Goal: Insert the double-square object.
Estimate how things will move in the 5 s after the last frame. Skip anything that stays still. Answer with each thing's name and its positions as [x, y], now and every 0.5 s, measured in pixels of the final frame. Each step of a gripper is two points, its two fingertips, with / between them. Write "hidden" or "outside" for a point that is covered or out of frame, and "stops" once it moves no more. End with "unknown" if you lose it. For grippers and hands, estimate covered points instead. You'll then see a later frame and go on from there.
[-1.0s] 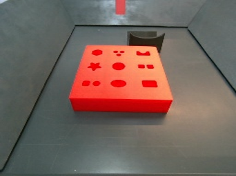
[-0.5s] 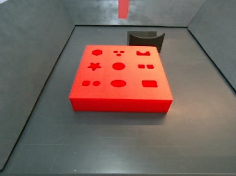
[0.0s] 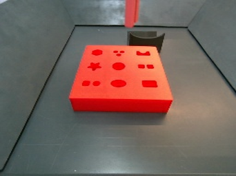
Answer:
red double-square peg: [132, 8] [143, 17] [146, 27] [146, 36] [146, 40] [151, 41] [153, 43] [151, 45] [149, 47] [149, 49] [152, 56]
red block with shaped holes: [121, 77] [121, 77] [121, 77] [121, 77] [121, 77] [121, 77] [121, 77] [121, 77] [121, 77] [121, 77] [126, 76]
gripper: outside [152, 10]/[137, 6] [154, 24]/[143, 19] [150, 34]/[143, 28] [146, 39]/[144, 33] [154, 38]/[154, 32] [157, 41]/[157, 35] [150, 43]/[149, 36] [150, 46]/[148, 39] [150, 49]/[149, 41] [152, 55]/[151, 48]

